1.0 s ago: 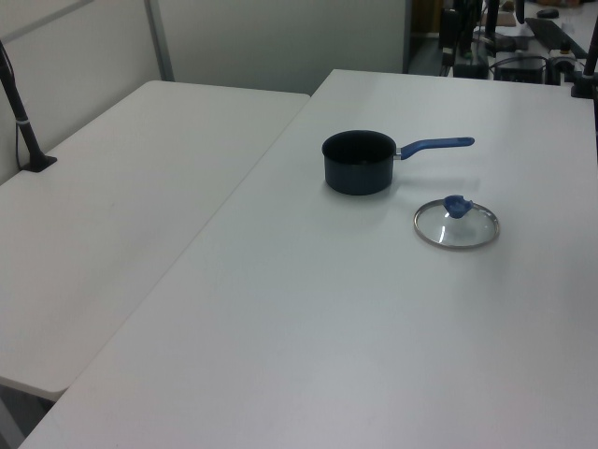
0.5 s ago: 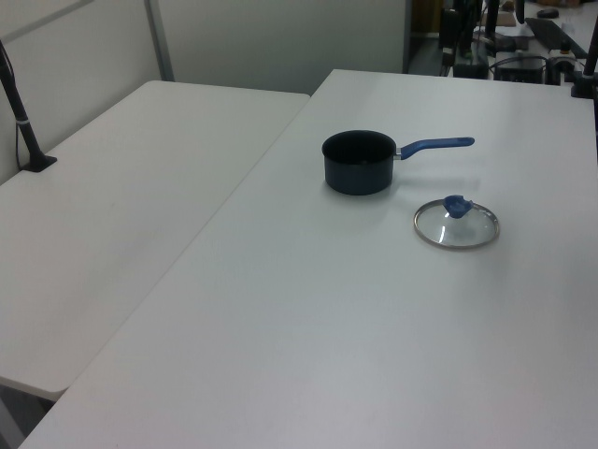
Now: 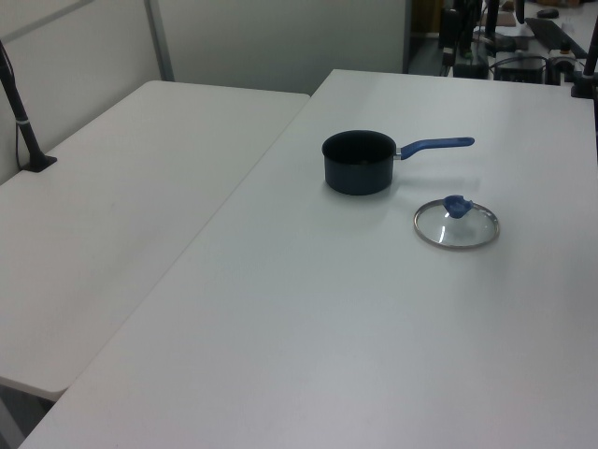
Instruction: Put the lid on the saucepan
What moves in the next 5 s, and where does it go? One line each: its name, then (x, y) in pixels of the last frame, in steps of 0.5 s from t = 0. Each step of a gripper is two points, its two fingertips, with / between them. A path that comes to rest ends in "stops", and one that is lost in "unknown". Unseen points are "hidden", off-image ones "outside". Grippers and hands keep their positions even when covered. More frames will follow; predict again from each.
glass lid with blue knob: (456, 223) (456, 223) (456, 223) (456, 223) (455, 221) (436, 191) (403, 130) (379, 122) (368, 137) (364, 140) (363, 141)
gripper: (464, 49)/(449, 65) (455, 68)/(460, 86) (458, 147)/(460, 168) (463, 191)/(450, 212) (463, 210)/(452, 224) (450, 194)/(438, 206) (411, 96)/(396, 100) (388, 113)/(372, 117) (375, 134)/(359, 139) (373, 140)/(358, 143) (366, 137)/(353, 140)

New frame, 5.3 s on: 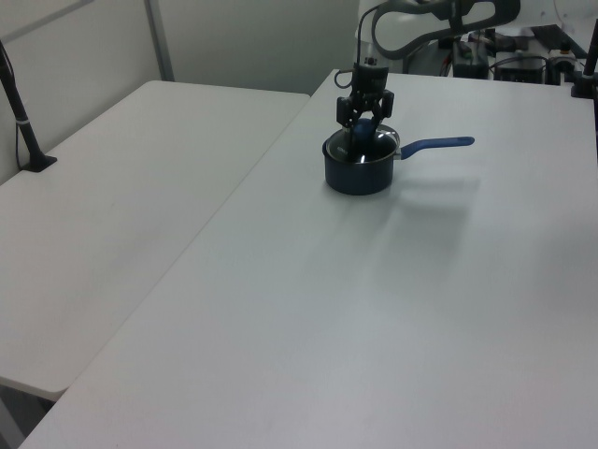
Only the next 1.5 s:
gripper: (369, 137)/(349, 141) (374, 127)/(344, 133) (426, 54)/(394, 59) (487, 29)/(461, 37)

